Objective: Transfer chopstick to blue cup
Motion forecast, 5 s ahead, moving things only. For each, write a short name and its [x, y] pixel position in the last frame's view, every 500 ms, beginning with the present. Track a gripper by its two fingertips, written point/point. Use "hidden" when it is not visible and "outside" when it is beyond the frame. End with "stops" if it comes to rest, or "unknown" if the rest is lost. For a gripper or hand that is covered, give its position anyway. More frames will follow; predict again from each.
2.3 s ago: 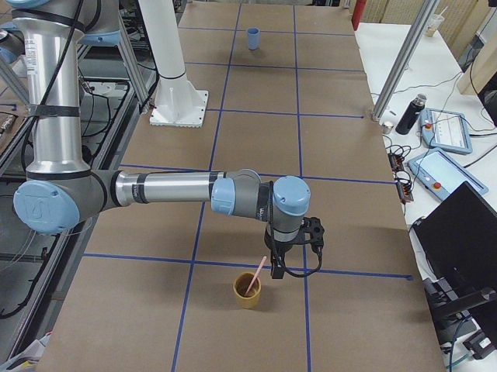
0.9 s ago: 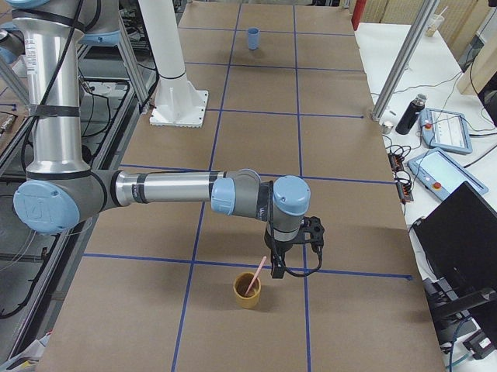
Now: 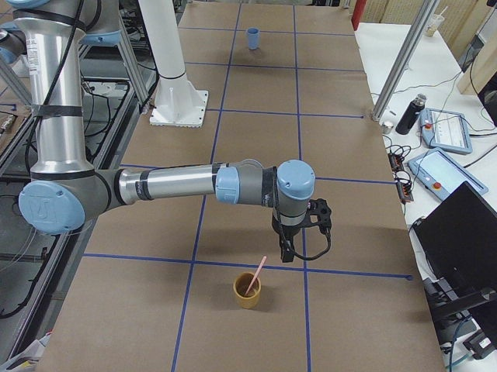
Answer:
blue cup: [252, 39] [252, 39] [252, 39] [252, 39] [252, 39] [252, 39] [256, 39] [266, 40] [278, 52] [291, 71] [294, 86]
robot's left gripper: outside/[284, 0] [270, 7]/[270, 13] [257, 16]/[257, 22] [256, 21]/[256, 26] [255, 26]/[255, 32] [253, 30]/[253, 35] [253, 34]/[253, 34] [259, 34]/[259, 34] [283, 38]/[283, 39] [293, 59]/[293, 59] [291, 84]/[291, 84]
robot's right gripper: [281, 230]/[285, 258] [282, 228]/[285, 256] [281, 227]/[285, 255] [282, 227]/[285, 255] [282, 225]/[285, 252] [282, 224]/[285, 251] stops

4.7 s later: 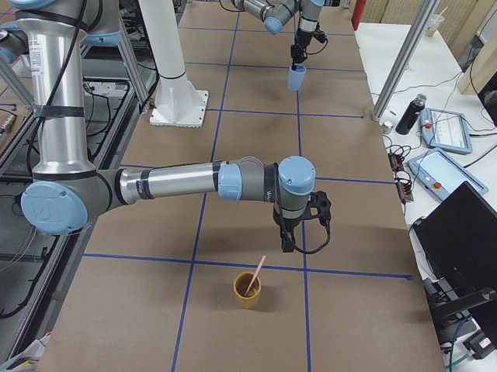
blue cup: [296, 78] [292, 91] [289, 100] stops
robot's left gripper: [293, 68]/[294, 68] [288, 88]/[289, 89] [286, 95]/[287, 96] [285, 94]/[289, 98] [289, 81]/[296, 89] [288, 74]/[295, 81] stops
robot's right gripper: [282, 220]/[285, 248] [282, 220]/[285, 248] [282, 220]/[285, 248] [282, 220]/[286, 248] [284, 220]/[289, 248] [261, 242]/[276, 268] [242, 258]/[262, 281] [244, 263]/[264, 285] [249, 252]/[270, 273] [256, 250]/[278, 270] [255, 251]/[277, 271]

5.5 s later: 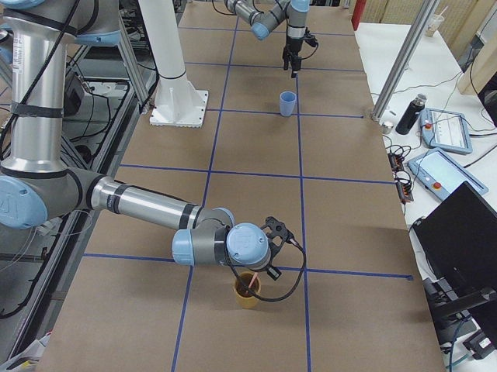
pink chopstick: [253, 280] [254, 280] [261, 267] [274, 246] [291, 215] [315, 164] [321, 117] [325, 77] [317, 69] [302, 78] [293, 85]
robot's left gripper: [286, 73]/[293, 80] [286, 72]/[293, 80] [286, 72]/[292, 79] [285, 72]/[292, 80] [285, 72]/[292, 80] [293, 63]/[299, 69] [308, 37]/[310, 44] [307, 14]/[305, 21] [301, 9]/[298, 17] stops
robot's right gripper: [258, 259]/[270, 270] [264, 263]/[266, 264] [268, 259]/[270, 261] [278, 241]/[280, 244] [301, 203]/[303, 205] [333, 144]/[335, 146] [343, 94]/[344, 96] [338, 62]/[339, 64] [323, 55]/[324, 56] [309, 62]/[310, 63] [301, 72]/[302, 73]

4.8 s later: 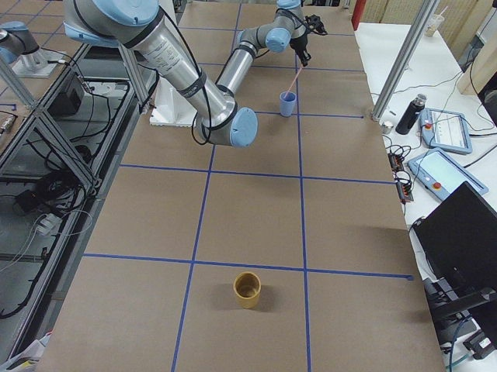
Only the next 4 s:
pink chopstick: [293, 84] [294, 88] [295, 93] stops
robot's left gripper: [301, 9]/[299, 17] [301, 9]/[299, 17] [301, 9]/[299, 17] [301, 8]/[298, 16] [295, 2]/[294, 10] outside/[284, 5] outside/[277, 5] stops
robot's right gripper: [304, 67]/[305, 69] [299, 77]/[301, 79] [299, 76]/[306, 85] [310, 88]/[319, 103] [313, 154]/[321, 175] [294, 224]/[302, 250] [278, 251]/[286, 279] stops

